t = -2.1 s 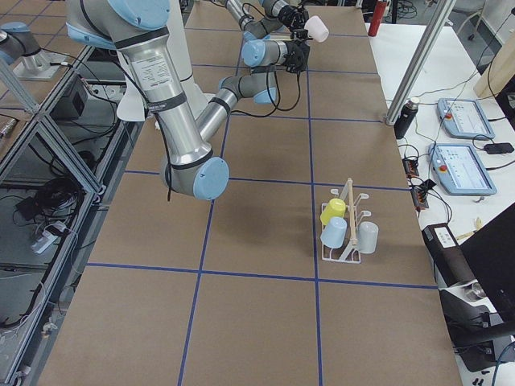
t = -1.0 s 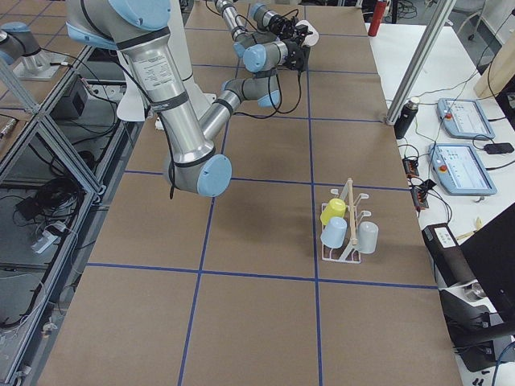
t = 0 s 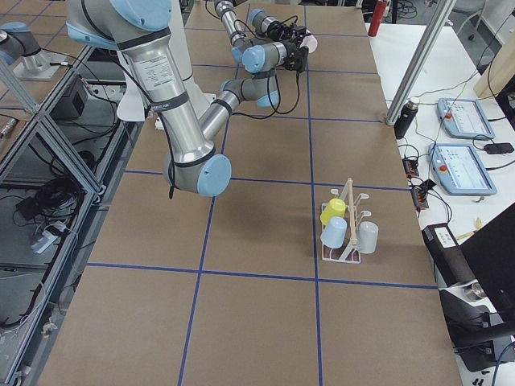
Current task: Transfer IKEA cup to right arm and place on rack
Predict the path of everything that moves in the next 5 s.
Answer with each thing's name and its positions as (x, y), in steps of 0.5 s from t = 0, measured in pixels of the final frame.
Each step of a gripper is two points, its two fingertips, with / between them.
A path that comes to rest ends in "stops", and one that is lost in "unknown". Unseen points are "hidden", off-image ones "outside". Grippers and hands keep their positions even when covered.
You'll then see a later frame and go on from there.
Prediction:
pink cup: (307, 41) (306, 43) (304, 45) (303, 45) (303, 45) (304, 46) (308, 48) (338, 78) (363, 112) (376, 154) (381, 179)
robot's left gripper: (299, 48)/(300, 47) (297, 49)/(298, 49) (294, 51)/(295, 51) (294, 52)/(294, 51) (294, 51)/(294, 51) (291, 55)/(296, 44) (287, 57)/(296, 35) (287, 59)/(293, 38) (287, 62)/(291, 43) stops
robot's right gripper: (309, 35)/(304, 58) (309, 35)/(304, 58) (309, 35)/(304, 58) (309, 35)/(304, 58) (309, 36)/(305, 56) (310, 39)/(306, 55) (317, 39)/(314, 56) (344, 61)/(341, 78) (375, 107)/(375, 125) (389, 150)/(393, 165) (391, 170)/(397, 185)

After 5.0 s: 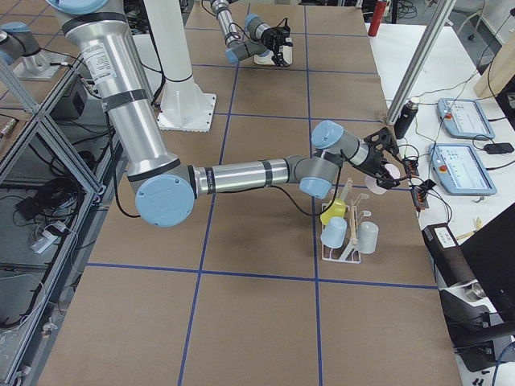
pink cup: (381, 179) (376, 190) (371, 202) (368, 208) (366, 205) (366, 205) (368, 205) (376, 204) (379, 204) (373, 206) (367, 207)
robot's left gripper: (287, 65)/(291, 46) (287, 66)/(290, 48) (286, 67)/(289, 49) (285, 67)/(289, 50) (285, 68)/(289, 51) (285, 68)/(289, 50) (284, 69)/(288, 52) (281, 71)/(285, 54) stops
robot's right gripper: (391, 169)/(397, 184) (386, 185)/(393, 200) (379, 195)/(387, 210) (374, 200)/(382, 215) (372, 196)/(380, 210) (374, 193)/(382, 207) (377, 194)/(385, 208) (387, 194)/(394, 208) (390, 191)/(397, 205) (383, 191)/(388, 205) (376, 197)/(382, 211)

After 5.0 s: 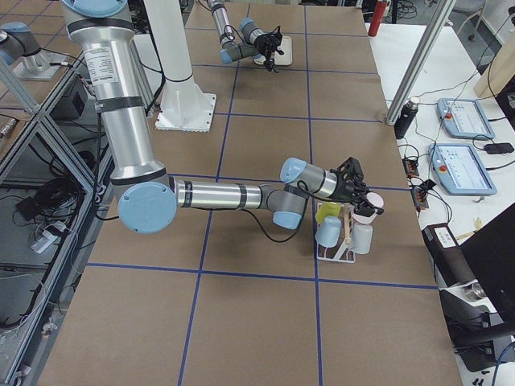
pink cup: (367, 207) (365, 207) (363, 206) (361, 207) (360, 208) (360, 210) (359, 213) (359, 215) stops
robot's left gripper: (277, 71)/(281, 55) (277, 71)/(281, 55) (277, 71)/(281, 55) (276, 72)/(280, 56) (276, 72)/(280, 56) (276, 72)/(280, 56) (276, 72)/(280, 56) (276, 72)/(280, 55) (275, 66)/(278, 49) (279, 52)/(281, 36) (283, 33)/(284, 25)
robot's right gripper: (377, 197)/(382, 211) (373, 197)/(378, 211) (370, 195)/(376, 209) (369, 196)/(374, 209) (367, 198)/(373, 211) (368, 200)/(373, 214) (368, 200)/(374, 214) (367, 195)/(375, 214) (378, 185)/(387, 206) (379, 142)/(389, 164) (360, 124)/(369, 145)

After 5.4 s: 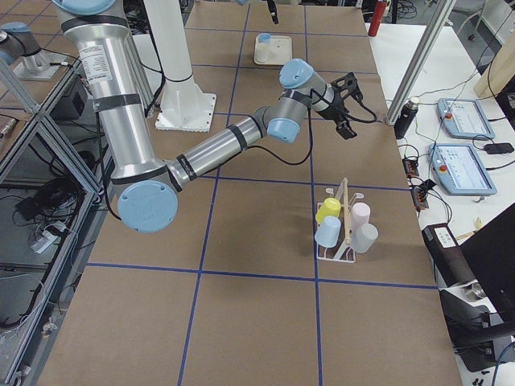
light blue cup: (264, 43) (264, 43) (264, 43) (264, 43) (264, 43) (268, 39) (276, 32) (285, 24) (302, 24) (317, 25) (316, 22)
robot's left gripper: (276, 24)/(274, 22) (266, 22)/(263, 24) (265, 25)/(261, 30) (267, 29)/(264, 34) (268, 31)/(264, 36) (266, 35)/(264, 38) (267, 34)/(267, 34) (283, 18)/(283, 18) (306, 15)/(306, 15) (313, 28)/(313, 28) (311, 39)/(311, 39)
robot's right gripper: (348, 114)/(355, 135) (342, 107)/(348, 129) (342, 106)/(347, 128) (342, 106)/(347, 128) (342, 108)/(348, 129) (343, 107)/(348, 129) (344, 104)/(349, 125) (344, 101)/(349, 123) (343, 100)/(348, 122) (343, 95)/(346, 117) (342, 72)/(340, 97)

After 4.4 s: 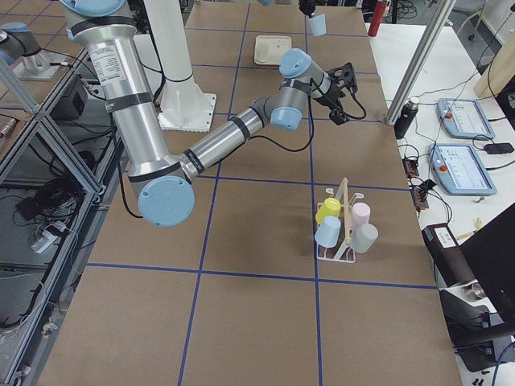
light blue cup: (317, 25) (316, 23) (316, 21) (315, 20) (315, 20) (314, 25) (314, 31) (313, 36) (314, 38) (314, 41) (314, 43)
robot's left gripper: (313, 24)/(313, 24) (311, 40)/(311, 40) (310, 30)/(310, 29) (309, 26)/(309, 25) (308, 28)/(308, 27) (307, 30)/(307, 30) (306, 36)/(306, 35) (305, 42)/(305, 42) (306, 46)/(307, 45) stops
robot's right gripper: (343, 97)/(346, 119) (343, 76)/(342, 101) (333, 53)/(329, 78) (319, 35)/(315, 60) (317, 31)/(311, 55) (318, 30)/(312, 53) (318, 33)/(312, 55) stops

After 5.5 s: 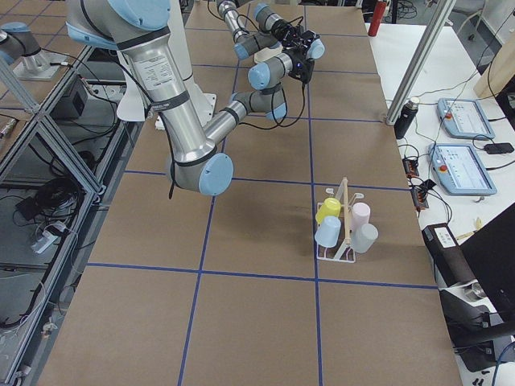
light blue cup: (314, 46) (313, 46) (312, 46) (312, 46) (317, 58) (323, 71) (328, 91) (332, 116) (336, 139) (338, 146) (340, 153)
robot's left gripper: (304, 51)/(305, 51) (302, 53)/(303, 52) (301, 53)/(302, 53) (299, 55)/(303, 48) (293, 59)/(303, 39) (292, 59)/(300, 41) (292, 55)/(299, 43) (290, 45)/(294, 40) (290, 37)/(293, 36) stops
robot's right gripper: (318, 36)/(313, 58) (318, 36)/(313, 58) (318, 38)/(314, 57) (320, 39)/(316, 55) (328, 39)/(325, 56) (335, 57)/(333, 75) (336, 88)/(336, 105) (339, 117)/(340, 132) (344, 130)/(347, 143) (348, 139)/(351, 151) (348, 145)/(351, 157)

